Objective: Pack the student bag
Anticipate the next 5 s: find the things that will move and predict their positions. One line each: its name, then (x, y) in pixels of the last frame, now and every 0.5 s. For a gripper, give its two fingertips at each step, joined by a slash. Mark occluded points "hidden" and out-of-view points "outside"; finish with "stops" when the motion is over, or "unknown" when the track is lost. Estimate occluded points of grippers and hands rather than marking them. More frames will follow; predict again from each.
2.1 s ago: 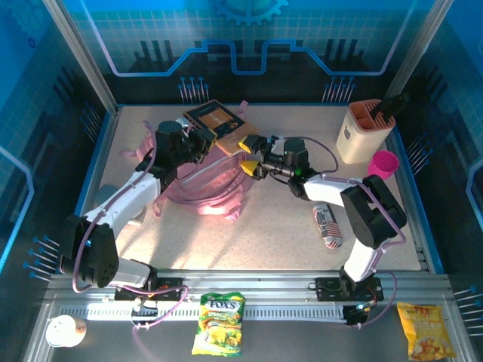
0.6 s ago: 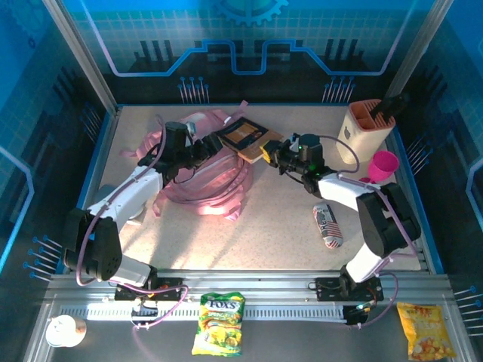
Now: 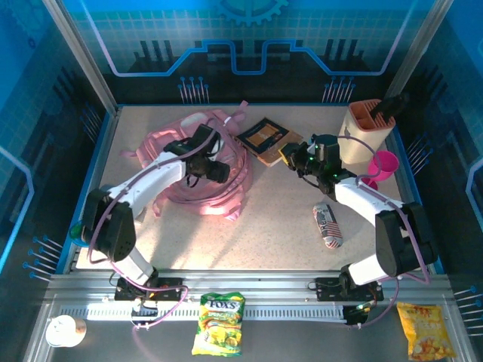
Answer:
black and brown book: (269, 141) (271, 145) (282, 146) (279, 148) (255, 149) (241, 150) hidden hidden hidden hidden hidden
pink backpack: (199, 163) (199, 163) (201, 162) (205, 162) (215, 162) (220, 162) stops
robot's left gripper: (205, 170)/(223, 176) (206, 175)/(215, 179) (208, 168)/(208, 168) (209, 149)/(210, 149) (222, 141)/(222, 141) (223, 142)/(223, 142) (222, 141)/(222, 141) (220, 139)/(220, 139) (227, 149)/(238, 148) (187, 171)/(201, 164) (169, 193)/(178, 181)
robot's right gripper: (281, 150)/(281, 152) (282, 152)/(283, 155) (293, 152)/(294, 154) (298, 160)/(299, 162) (265, 169)/(267, 171) (245, 158)/(246, 160) (232, 153)/(233, 155) (238, 159)/(245, 171) (275, 152)/(285, 167) (278, 158)/(294, 171) (266, 166)/(284, 177)

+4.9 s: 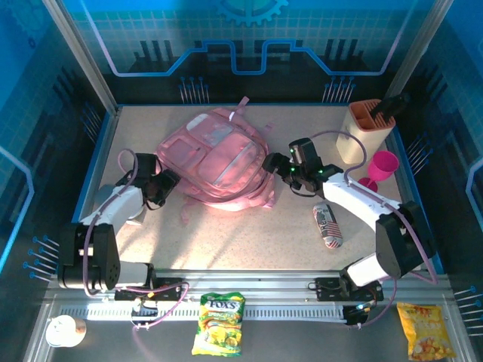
pink backpack: (220, 159) (221, 158) (222, 156) (228, 154) (233, 152) (235, 150) (236, 149) stops
robot's left gripper: (167, 194)/(176, 181) (176, 190)/(181, 181) (182, 184)/(183, 183) (202, 186)/(202, 185) (209, 185)/(209, 185) (213, 182)/(213, 182) (213, 181)/(213, 181) (214, 179)/(215, 179) stops
robot's right gripper: (267, 165)/(285, 176) (265, 170)/(280, 178) (264, 172)/(274, 176) (274, 153)/(286, 156) (247, 171)/(262, 170) (224, 203)/(233, 200) (222, 193)/(230, 192) (226, 188)/(231, 187) (238, 189)/(240, 189) (242, 188)/(250, 187) (239, 186)/(248, 185)

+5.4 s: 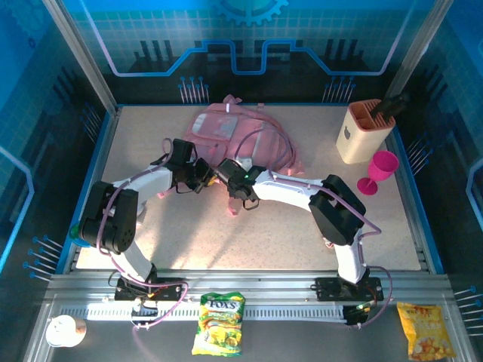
pink backpack: (238, 147) (238, 147) (238, 147) (238, 147) (238, 147) (236, 146) (231, 147) (221, 149) (217, 149) (214, 150) (214, 148)
robot's left gripper: (216, 178)/(216, 178) (216, 178)/(216, 178) (216, 177)/(216, 177) (215, 178)/(215, 177) (214, 177)/(215, 177) (212, 176)/(212, 176) (208, 174)/(208, 174) (181, 178)/(186, 168) (183, 193)/(188, 180) (195, 190)/(197, 186) (197, 184)/(197, 184)
robot's right gripper: (238, 187)/(249, 187) (248, 186)/(252, 186) (241, 185)/(249, 185) (246, 187)/(249, 187) (270, 187)/(275, 187) (265, 184)/(267, 184) (277, 182)/(278, 182) (239, 193)/(239, 193) (214, 197)/(214, 197) (217, 197)/(217, 197) (243, 185)/(244, 185)

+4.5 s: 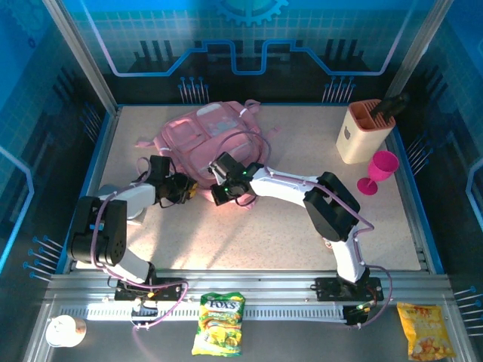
pink backpack: (214, 150) (214, 148) (214, 148) (214, 148) (213, 148) (214, 148) (222, 151) (235, 155) stops
robot's left gripper: (195, 189)/(197, 186) (197, 184)/(197, 184) (195, 184)/(195, 184) (195, 184)/(195, 184) (196, 182)/(196, 182) (196, 182)/(196, 182) (197, 175)/(198, 174) (183, 177)/(190, 167) (195, 191)/(202, 180) (201, 190)/(203, 186) (201, 188)/(202, 187)
robot's right gripper: (217, 197)/(217, 197) (244, 185)/(244, 185) (242, 185)/(247, 183) (242, 184)/(243, 183) (260, 177)/(262, 177) (262, 175)/(263, 175) (253, 194)/(254, 193) (225, 198)/(227, 197) (226, 200)/(227, 199) (231, 203)/(233, 202) (259, 193)/(262, 193)

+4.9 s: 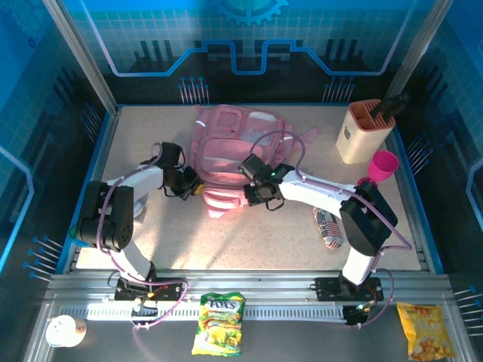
robot's left gripper: (201, 188)/(202, 188) (201, 186)/(201, 186) (191, 183)/(198, 176) (222, 178)/(233, 181) (235, 180)/(244, 187) (242, 187)/(242, 187) (244, 186)/(244, 186) (243, 183)/(243, 183) stops
robot's right gripper: (254, 196)/(257, 196) (268, 185)/(271, 185) (264, 181)/(265, 180) (258, 187)/(259, 186) (259, 187)/(260, 187) (265, 183)/(273, 182) (255, 188)/(266, 184) (260, 185)/(263, 184) (258, 185)/(265, 182) (256, 182)/(264, 179) (259, 181)/(260, 180)

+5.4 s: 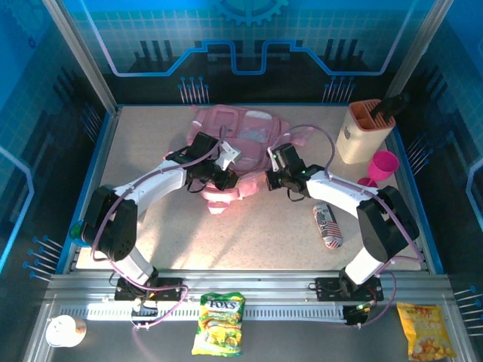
pink backpack: (232, 152) (230, 153) (231, 159) (232, 166) (232, 165) (230, 165) (228, 164) stops
robot's left gripper: (237, 181)/(237, 181) (233, 183)/(233, 183) (233, 190)/(234, 190) (250, 187)/(258, 195) (240, 180)/(245, 192) (243, 177)/(244, 178) (232, 171)/(232, 171) (228, 166)/(228, 166) stops
robot's right gripper: (272, 175)/(273, 175) (280, 163)/(281, 163) (280, 161)/(288, 161) (278, 161)/(293, 165) (277, 160)/(293, 166) (276, 158)/(292, 163) (259, 146)/(271, 151) (255, 142)/(267, 149) (258, 145)/(265, 150) (260, 149)/(264, 153) (263, 151)/(265, 153)

